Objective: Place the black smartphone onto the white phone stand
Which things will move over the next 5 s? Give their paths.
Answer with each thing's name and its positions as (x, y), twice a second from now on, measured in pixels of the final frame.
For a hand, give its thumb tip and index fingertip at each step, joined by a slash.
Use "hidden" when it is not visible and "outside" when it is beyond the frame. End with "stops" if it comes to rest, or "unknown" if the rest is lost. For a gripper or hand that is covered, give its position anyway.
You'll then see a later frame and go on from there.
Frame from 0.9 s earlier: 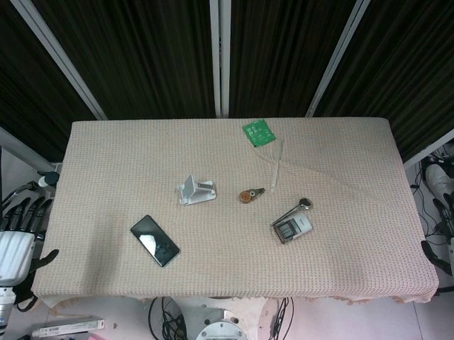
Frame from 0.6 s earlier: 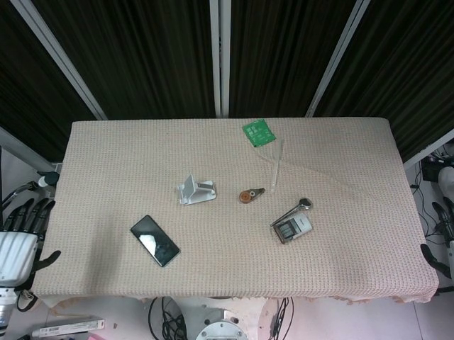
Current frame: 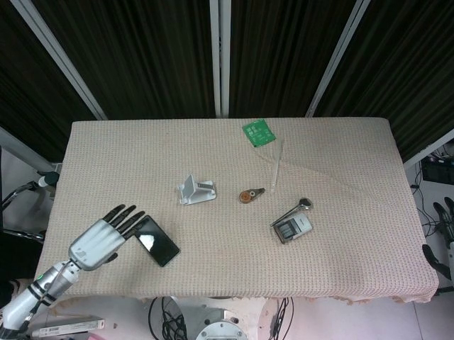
black smartphone: (155, 241) (155, 241) (155, 241) (155, 241) (155, 241) (155, 241) (156, 240) (158, 238) (148, 215) (139, 188) (161, 177)
left robot hand: (116, 254)/(149, 217) (142, 260)/(178, 240) (149, 264)/(188, 234) (150, 264)/(188, 236) (150, 262)/(182, 237) (151, 260)/(178, 239) (154, 258)/(177, 238) (157, 256)/(177, 234) (155, 232)/(166, 205) (145, 198)/(140, 173) (168, 186)/(160, 162)
right robot hand: (424, 245)/(435, 203) (436, 251)/(450, 210) (438, 254)/(453, 212) (443, 255)/(453, 215) (442, 255)/(453, 215) (440, 255)/(453, 215) (439, 255)/(453, 215) (439, 255)/(453, 214) (439, 254)/(453, 212) (438, 253)/(453, 211) (443, 254)/(453, 214)

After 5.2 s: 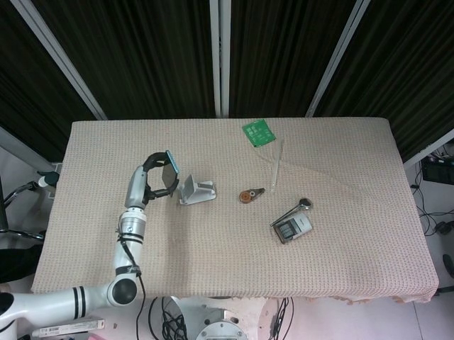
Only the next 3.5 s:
black smartphone: (170, 173) (179, 175) (182, 177) (182, 180) (183, 181) (184, 182) (188, 182) (190, 181)
left robot hand: (177, 181)/(168, 158) (185, 182)/(176, 160) (188, 185)/(179, 161) (187, 192)/(180, 165) (189, 192)/(181, 167) (191, 191)/(183, 167) (194, 191)/(187, 167) (194, 193)/(183, 163)

